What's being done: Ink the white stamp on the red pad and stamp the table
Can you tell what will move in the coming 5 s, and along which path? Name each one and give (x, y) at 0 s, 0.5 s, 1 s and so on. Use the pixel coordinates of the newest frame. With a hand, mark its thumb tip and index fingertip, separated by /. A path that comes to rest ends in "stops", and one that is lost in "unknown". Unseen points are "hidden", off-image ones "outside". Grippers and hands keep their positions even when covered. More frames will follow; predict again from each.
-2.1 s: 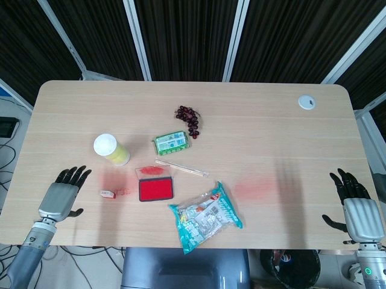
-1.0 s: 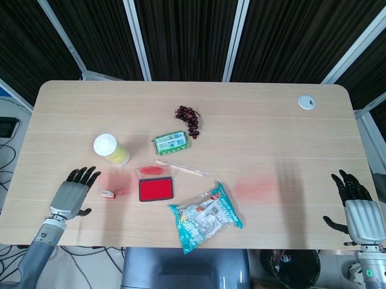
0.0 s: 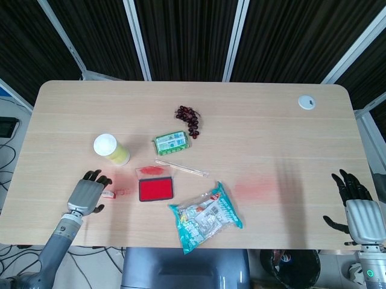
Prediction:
white stamp with red base: (108, 194) (108, 194) (108, 194) (108, 195) (108, 194) (112, 192) (126, 189) (141, 187) (148, 188) stops
left robot hand: (103, 205)/(111, 182) (106, 202)/(111, 186) (106, 200)/(110, 189) (107, 198)/(110, 190) (107, 197)/(109, 190) (112, 195)/(113, 188) (126, 192)/(127, 185) (142, 190)/(143, 184) (149, 191)/(150, 184) stops

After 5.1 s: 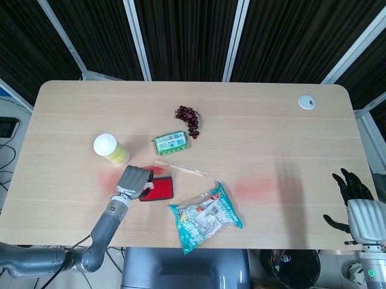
white stamp with red base: (147, 186) (147, 188) (145, 182) (126, 189) (117, 190) stops
left robot hand: (149, 189)/(150, 182) (148, 191)/(149, 184) (147, 185)/(148, 179) (128, 192)/(129, 185) (118, 193)/(119, 186) (116, 194)/(117, 187) (115, 193)/(118, 186) (115, 192)/(118, 186) (115, 195)/(118, 185) (108, 200)/(114, 179) (97, 205)/(107, 167)

